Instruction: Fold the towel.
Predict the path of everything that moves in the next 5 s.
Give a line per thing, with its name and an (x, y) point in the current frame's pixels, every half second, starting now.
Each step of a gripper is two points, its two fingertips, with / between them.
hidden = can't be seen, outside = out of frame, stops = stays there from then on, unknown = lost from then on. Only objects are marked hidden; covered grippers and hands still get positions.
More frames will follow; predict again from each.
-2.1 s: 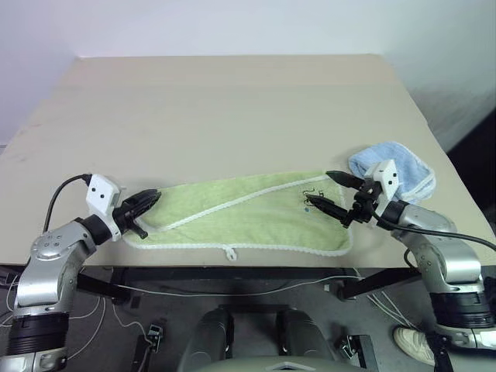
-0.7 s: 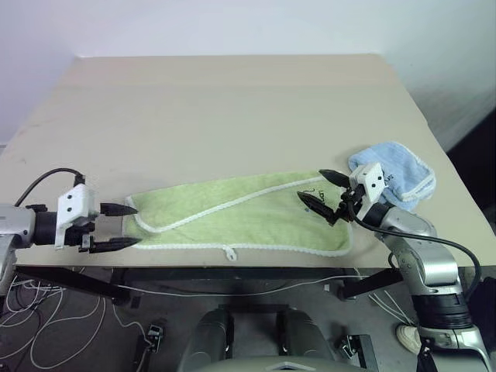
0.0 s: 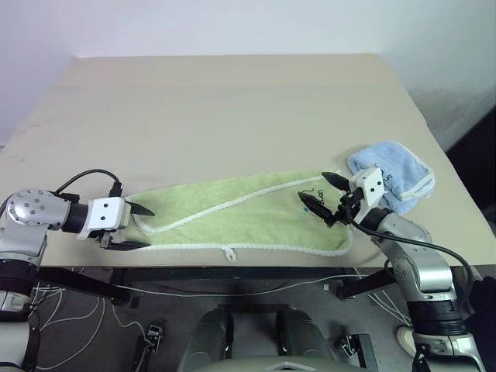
green towel with white trim: (243, 213) (243, 213) (243, 213) (243, 213) (242, 212) (240, 195) (237, 151) (233, 161) (238, 193) (235, 187) (236, 186)
left gripper: (155, 215)/(151, 245) (154, 226)/(153, 229) (152, 218)/(152, 222) (151, 206)/(151, 211) (150, 198)/(151, 203) (141, 152)/(143, 156) (117, 115)/(119, 119) (106, 164)/(108, 168) (121, 200)/(122, 204) (134, 170)/(135, 173) (133, 172)/(135, 174)
right gripper: (322, 173)/(298, 192) (322, 173)/(298, 192) (328, 161)/(310, 186) (334, 155)/(324, 180) (327, 167)/(328, 172) (336, 141)/(337, 146) (356, 113)/(356, 118) (363, 164)/(363, 170) (356, 193)/(355, 199) (336, 165)/(336, 170) (339, 151)/(331, 163)

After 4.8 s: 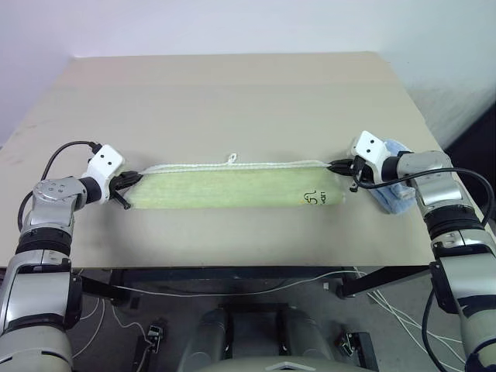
left gripper: (142, 173)/(143, 177) (120, 170)/(124, 169) (141, 170)/(159, 190) (180, 182)/(195, 208) (188, 188)/(203, 214) (186, 188)/(202, 213) (189, 188)/(206, 213) (192, 188)/(209, 214) (194, 187)/(212, 214) stops
right gripper: (327, 163)/(326, 168) (357, 133)/(339, 156) (333, 179)/(332, 191) (323, 185)/(332, 203) (325, 181)/(332, 201) (335, 188)/(337, 195) (308, 192)/(310, 197) (282, 195)/(283, 199) (270, 197)/(271, 200) (301, 188)/(301, 191) (322, 184)/(322, 187)

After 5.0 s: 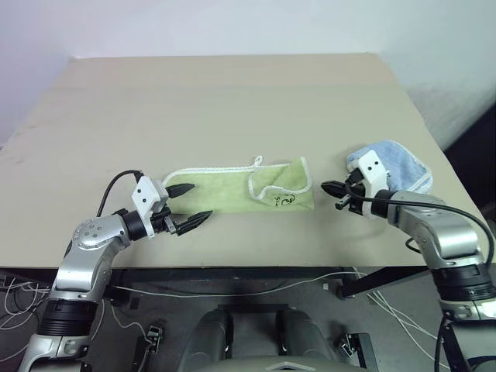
green towel with white trim: (240, 188) (239, 188) (240, 188) (240, 188) (240, 188) (240, 188) (242, 187) (212, 187) (200, 181) (215, 184) (220, 186)
left gripper: (195, 185)/(213, 211) (193, 191)/(210, 215) (191, 191)/(210, 216) (164, 201)/(185, 206) (160, 216)/(174, 204) (174, 202)/(179, 191) (172, 202)/(175, 195) (136, 193)/(138, 188) (143, 145)/(146, 141) (222, 175)/(225, 177) (229, 179)/(240, 188)
right gripper: (322, 184)/(322, 187) (293, 179)/(293, 183) (252, 177)/(252, 181) (260, 154)/(260, 158) (268, 145)/(268, 148) (273, 142)/(273, 146) (276, 144)/(276, 148) (278, 146)/(278, 149) (281, 144)/(281, 148) (288, 144)/(288, 148) (288, 146)/(288, 150)

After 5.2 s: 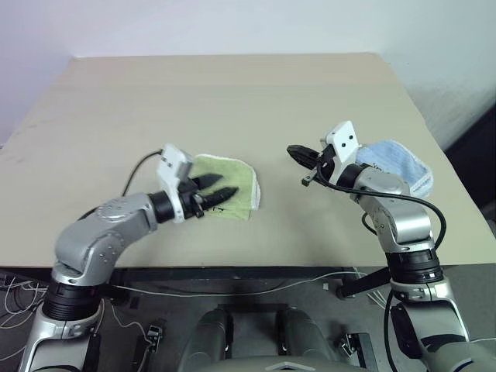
green towel with white trim: (220, 187) (220, 187) (220, 188) (220, 188) (222, 188) (213, 176) (200, 163) (144, 144) (71, 159) stops
left gripper: (223, 176)/(239, 188) (216, 177)/(218, 179) (213, 183)/(214, 186) (174, 181)/(179, 177) (198, 197)/(205, 188) (191, 185)/(197, 178) (179, 170)/(183, 164) (132, 149)/(134, 145) (68, 172)/(68, 167) (74, 178)/(77, 168) (108, 178)/(120, 165)
right gripper: (287, 147)/(287, 151) (233, 170)/(233, 174) (239, 193)/(239, 197) (262, 170)/(262, 174) (263, 171)/(263, 174) (264, 169)/(264, 172) (265, 167)/(265, 171) stops

